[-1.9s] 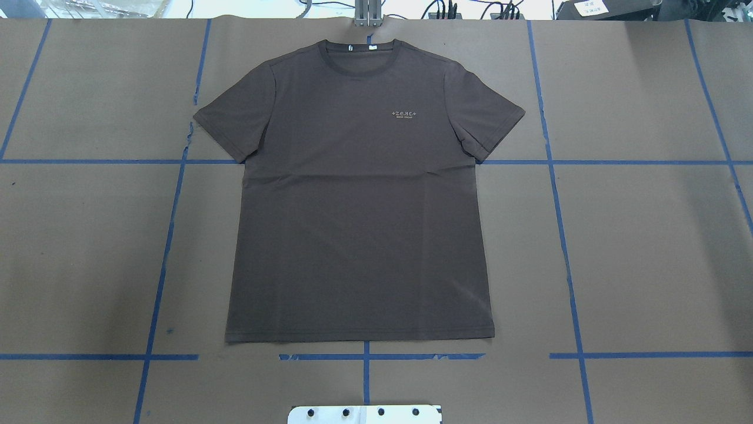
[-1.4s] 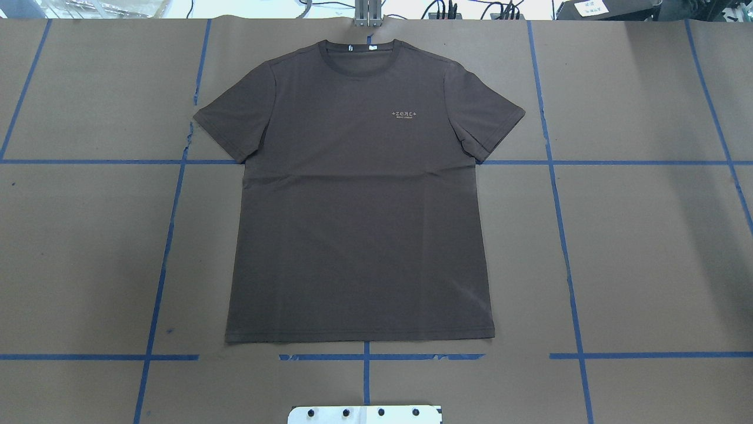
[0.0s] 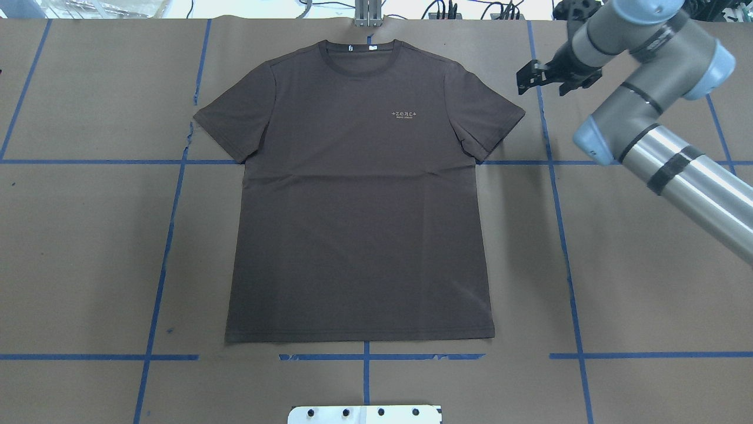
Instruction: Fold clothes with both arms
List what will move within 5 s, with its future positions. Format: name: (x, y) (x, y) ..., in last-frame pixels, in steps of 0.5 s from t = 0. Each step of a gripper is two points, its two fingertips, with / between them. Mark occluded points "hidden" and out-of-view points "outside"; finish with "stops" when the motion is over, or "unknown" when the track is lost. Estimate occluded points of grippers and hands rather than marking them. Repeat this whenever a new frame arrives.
robot's left gripper: outside outside outside outside outside outside outside outside/(1, 68) outside/(18, 59) (85, 69)/(127, 74) (155, 94)/(196, 92)
robot's right gripper: (522, 92)/(560, 93) (500, 106)/(537, 106) (503, 115)/(538, 114) (507, 117)/(531, 116) (512, 113)/(512, 113) (489, 93)/(489, 93) (438, 88)/(438, 88) (422, 98)/(423, 98) (407, 98)/(417, 97) (396, 114)/(438, 114) (450, 139)/(493, 132)

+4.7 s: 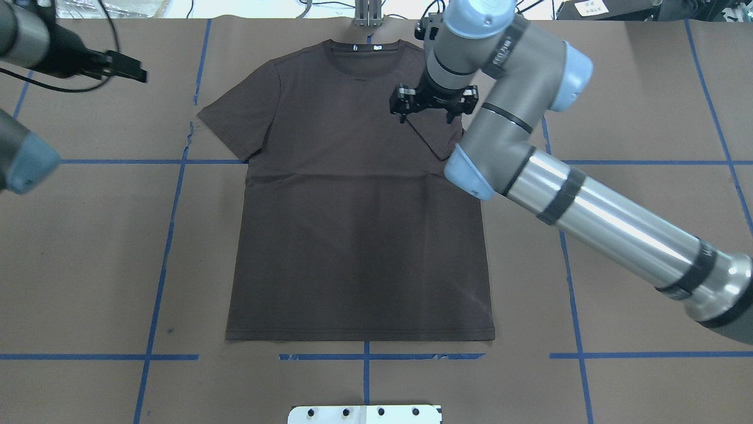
robot's left gripper: (116, 79)/(157, 82) (159, 97)/(199, 93) (177, 105)/(216, 101) (186, 112)/(224, 108) (188, 113)/(223, 109) (194, 113)/(220, 110) (212, 109)/(213, 109) (254, 86)/(255, 86) (305, 95)/(306, 95) (320, 95)/(321, 95) (321, 95)/(324, 94)
robot's right gripper: (411, 125)/(454, 124) (457, 140)/(499, 131) (458, 142)/(499, 131) (456, 140)/(497, 130) (456, 136)/(497, 127) (457, 132)/(499, 124) (458, 132)/(500, 124) (458, 132)/(500, 124) (461, 131)/(502, 124) (464, 126)/(506, 119) (465, 125)/(508, 119)

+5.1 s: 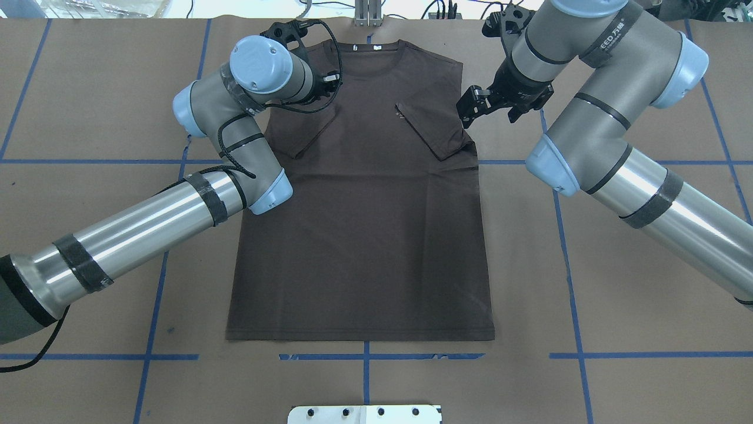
robot's left gripper: (320, 96)/(327, 93) (298, 118)/(332, 108) (236, 134)/(280, 129) (207, 140)/(256, 137) (206, 138)/(256, 135) (205, 137)/(255, 134) (205, 137)/(255, 134) (203, 135)/(254, 132) (203, 135)/(253, 131) (191, 154)/(241, 147) (204, 254)/(250, 234)
robot's right gripper: (466, 125)/(508, 120) (463, 135)/(507, 137) (471, 221)/(515, 226) (469, 306)/(512, 314) (472, 328)/(515, 336) (461, 330)/(504, 337) (465, 330)/(505, 337) (474, 330)/(500, 335) (487, 332)/(489, 332) (483, 329)/(484, 329) (481, 314)/(482, 314)

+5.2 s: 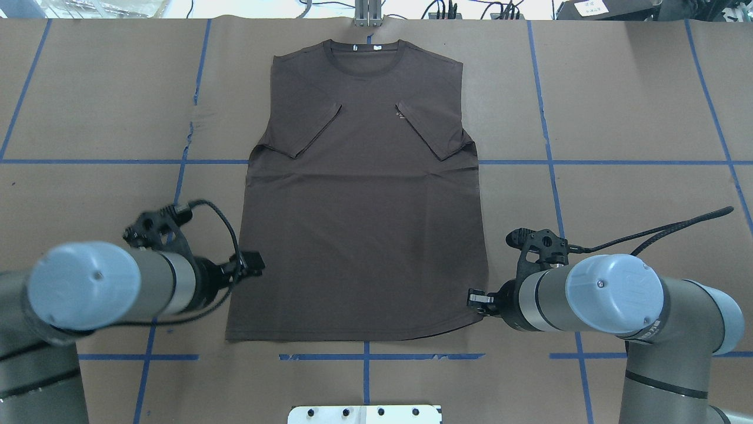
dark brown T-shirt: (362, 198) (362, 197) (362, 197) (362, 197) (362, 197) (362, 197) (362, 197) (362, 198) (364, 213) (372, 255) (371, 238)
robot's left gripper: (212, 292)/(257, 269) (216, 336)/(258, 313) (215, 338)/(254, 317) (216, 337)/(252, 317) (217, 337)/(249, 319) (225, 333)/(244, 322) (232, 329)/(239, 325) (235, 325)/(236, 325) (228, 337)/(229, 336) (222, 376)/(223, 376) (236, 368)/(237, 368)
robot's right gripper: (481, 309)/(483, 310) (480, 303)/(481, 303) (478, 301)/(479, 302) (475, 300)/(477, 300) (475, 299)/(476, 299) (476, 297)/(477, 297) (477, 295)/(478, 295) (478, 293)/(479, 293) (488, 312)/(489, 312) (527, 371)/(528, 371) (505, 334)/(506, 334)

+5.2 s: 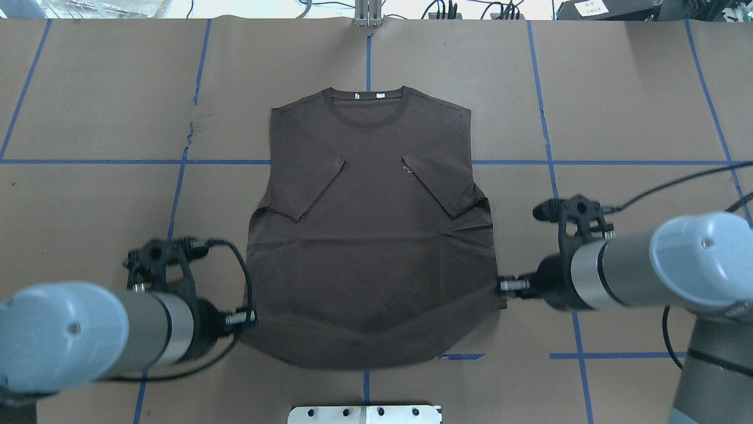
dark brown T-shirt: (371, 230) (370, 197) (369, 181) (369, 169) (369, 163) stops
robot's left gripper: (238, 327)/(240, 326) (230, 225)/(231, 225) (245, 168)/(245, 168) (239, 126)/(240, 126) (246, 109)/(247, 109) (251, 104)/(252, 104) (250, 101)/(251, 100) (256, 98)/(257, 98) (243, 98)/(267, 91) (232, 92)/(273, 79) (233, 86)/(275, 73)
robot's right gripper: (501, 294)/(502, 294) (491, 192)/(492, 192) (490, 129)/(491, 128) (485, 99)/(486, 99) (477, 87)/(478, 87) (474, 83)/(475, 83) (477, 81)/(478, 81) (474, 81)/(475, 81) (465, 91)/(490, 91) (465, 132)/(505, 134) (462, 188)/(502, 188)

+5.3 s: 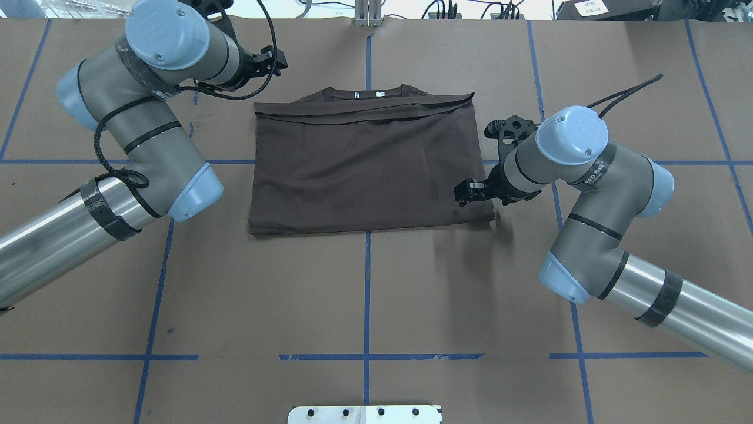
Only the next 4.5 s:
dark brown T-shirt: (371, 163) (370, 163) (372, 168) (418, 215) (444, 276) (446, 281) stops
robot's left gripper: (233, 85)/(276, 72) (234, 86)/(277, 71) (236, 86)/(278, 71) (238, 89)/(280, 72) (244, 106)/(286, 89) (262, 157)/(305, 140) (291, 272)/(327, 250) (295, 284)/(326, 263) (294, 275)/(321, 257) (296, 274)/(319, 258)
robot's right gripper: (462, 202)/(502, 201) (468, 209)/(495, 208) (482, 216)/(482, 216) (514, 305)/(515, 305) (507, 418)/(508, 418) (480, 405)/(512, 400) (464, 313)/(510, 315) (462, 288)/(509, 292) stops

